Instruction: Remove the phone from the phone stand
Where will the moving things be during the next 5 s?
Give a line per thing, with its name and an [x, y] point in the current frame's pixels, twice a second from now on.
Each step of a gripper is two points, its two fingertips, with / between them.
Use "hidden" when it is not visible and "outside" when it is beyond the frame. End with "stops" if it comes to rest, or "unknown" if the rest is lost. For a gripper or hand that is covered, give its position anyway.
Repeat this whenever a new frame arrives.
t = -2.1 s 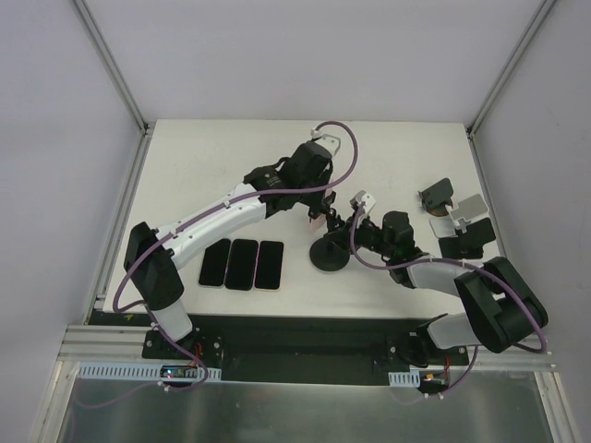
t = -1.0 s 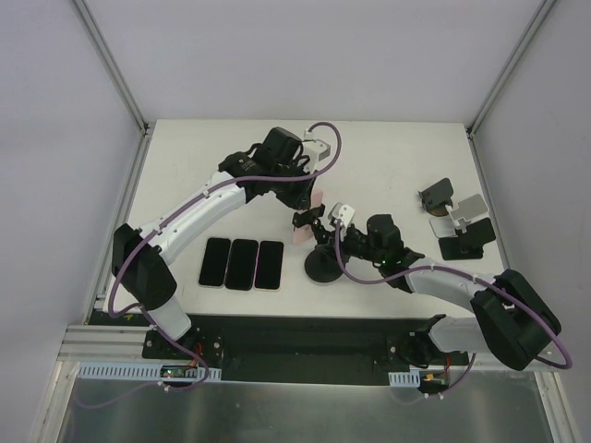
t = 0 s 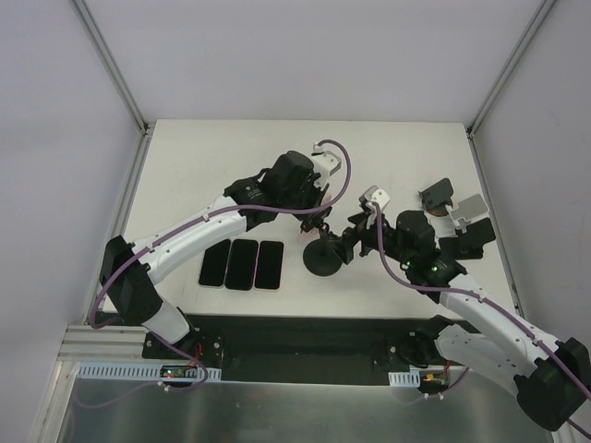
pink-cased phone: [315, 218] [318, 219] [319, 219] [321, 219] [319, 224] [289, 192] [268, 201] [251, 219] [249, 223] [252, 221] [256, 216]
black round-base phone stand: [321, 246] [324, 247] [324, 249] [328, 249] [331, 254] [333, 261] [359, 230] [387, 189] [401, 172] [415, 169] [421, 168]
robot's left gripper: [318, 208]/[320, 209] [320, 209]/[323, 211] [321, 208]/[323, 209] [323, 203]/[325, 205] [320, 204]/[322, 206] [281, 167]/[284, 168] [262, 187]/[265, 188] [245, 208]/[248, 209] [241, 214]/[244, 215] [245, 216]/[248, 217] [247, 196]/[250, 196]
robot's right gripper: [326, 240]/[347, 219] [318, 242]/[335, 223] [317, 231]/[321, 226] [319, 232]/[324, 226] [323, 236]/[328, 229] [327, 249]/[331, 241] [354, 222]/[360, 218] [388, 165]/[396, 163] [418, 146]/[426, 146] [419, 144]/[451, 145] [406, 128]/[443, 125]

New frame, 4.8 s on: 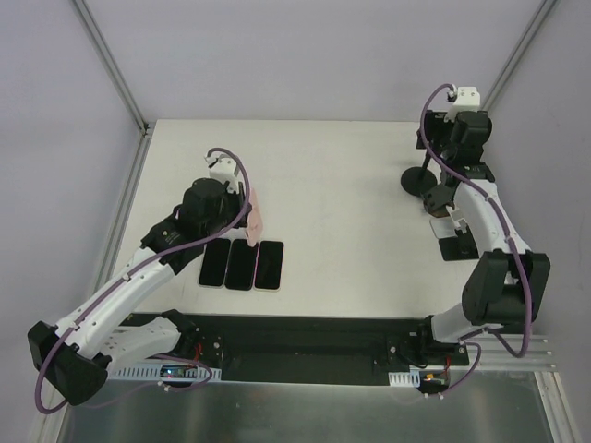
pink-cased phone: [253, 218] [260, 214] [266, 209] [265, 208] [262, 211] [302, 216] [308, 239] [298, 252] [295, 259] stops
robot's left gripper: [247, 204]/[249, 204] [255, 189]/[257, 188] [267, 198]/[269, 197] [268, 201]/[270, 199] [261, 203]/[273, 194] [216, 185]/[249, 182] [207, 208]/[242, 217] stops
robot's right gripper: [425, 129]/[459, 130] [336, 189]/[366, 172] [283, 239]/[304, 212] [271, 225]/[288, 205] [278, 215]/[280, 213] [301, 216]/[304, 214] [312, 239]/[314, 240] [293, 249]/[294, 250] [295, 257]/[296, 258] [293, 257]/[294, 259] [291, 259]/[296, 263]

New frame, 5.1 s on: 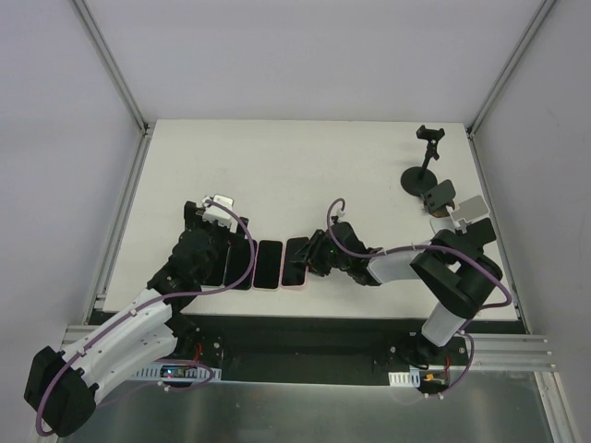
robot's left gripper: [205, 206]/[239, 217] [205, 206]/[239, 217] [204, 206]/[239, 216] [204, 206]/[238, 216] [204, 205]/[239, 215] [204, 205]/[239, 215] [204, 205]/[239, 215] [198, 204]/[234, 211] [149, 186]/[189, 177] [104, 173]/[148, 157] [84, 169]/[131, 151]
robot's right gripper: [290, 260]/[297, 265] [288, 259]/[308, 268] [292, 254]/[318, 259] [280, 256]/[304, 256] [296, 241]/[321, 241] [290, 246]/[315, 245] [285, 252]/[310, 248] [314, 204]/[340, 207] [436, 170]/[469, 184] [510, 184]/[557, 205] [518, 183]/[568, 204]

